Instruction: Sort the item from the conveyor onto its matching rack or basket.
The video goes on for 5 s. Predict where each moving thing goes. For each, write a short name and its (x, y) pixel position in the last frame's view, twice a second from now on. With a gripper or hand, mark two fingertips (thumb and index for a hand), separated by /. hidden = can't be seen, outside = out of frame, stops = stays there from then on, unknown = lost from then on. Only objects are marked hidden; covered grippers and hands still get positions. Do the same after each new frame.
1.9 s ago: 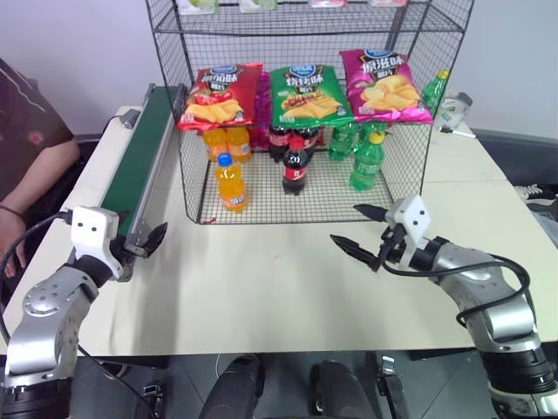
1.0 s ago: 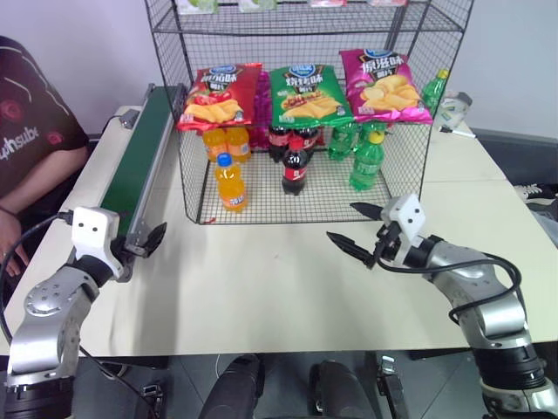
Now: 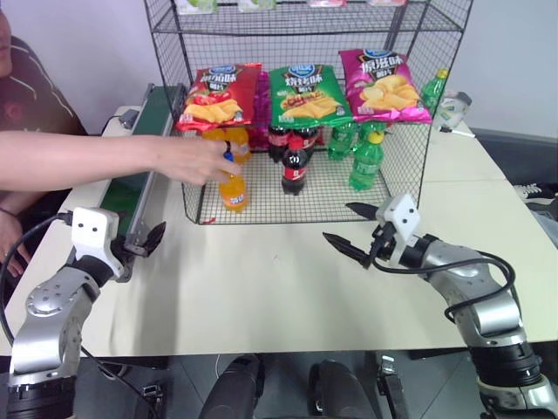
orange soda bottle with blue cap: (231, 184) (171, 128) (112, 72) (143, 73) (146, 80) (142, 87) (137, 97) (131, 107) (126, 118) (121, 129) (113, 142)
left gripper: (126, 211)/(166, 222) (120, 213)/(162, 222) (114, 215)/(159, 223) (84, 213)/(132, 214) (70, 214)/(118, 212) (65, 218)/(113, 215) (71, 219)/(118, 217) (75, 220)/(121, 218) (82, 217)/(129, 217) (83, 214)/(130, 214) (79, 212)/(127, 211)
right gripper: (322, 232)/(345, 204) (321, 230)/(344, 202) (320, 227)/(344, 200) (314, 228)/(337, 200) (304, 230)/(327, 202) (285, 235)/(307, 205) (283, 231)/(307, 203) stops
hand on the left: (30, 260)/(21, 274) (24, 264)/(15, 276) (18, 269)/(9, 278) (22, 268)/(13, 277) (20, 269)/(13, 277) (15, 268)/(8, 275) outside outside outside outside outside
hand on the right: (220, 157)/(235, 153) (158, 103)/(172, 96) (96, 48)/(109, 40) (114, 40)/(126, 29) (45, 126)/(55, 119) (16, 203)/(16, 219) outside outside outside outside outside

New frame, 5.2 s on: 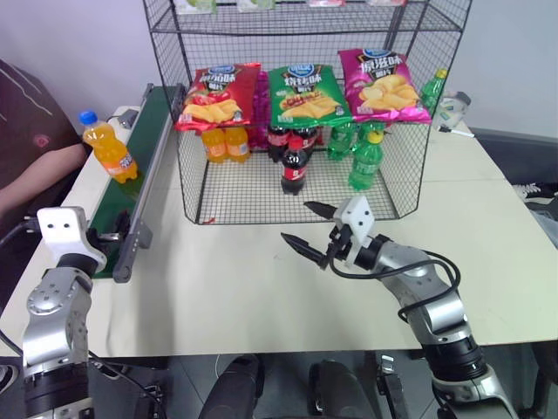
orange soda bottle with blue cap: (110, 148) (99, 166) (92, 181) (80, 201) (78, 208) (141, 174) (212, 177) (230, 182) stops
left gripper: (78, 211)/(126, 210) (68, 209)/(117, 209) (61, 203)/(110, 201) (56, 200)/(99, 196) (51, 199)/(92, 195) (116, 164)/(156, 166) (194, 168)/(225, 171) (217, 173)/(242, 175) (211, 173)/(245, 174) (203, 169)/(240, 173) (176, 181)/(210, 193)
right gripper: (281, 233)/(303, 203) (279, 234)/(302, 204) (277, 235)/(300, 205) (276, 236)/(298, 206) (276, 237)/(297, 206) (287, 233)/(309, 202) (292, 229)/(316, 198) (295, 228)/(321, 197) (297, 226)/(323, 196) (297, 228)/(322, 197) (312, 229)/(337, 198)

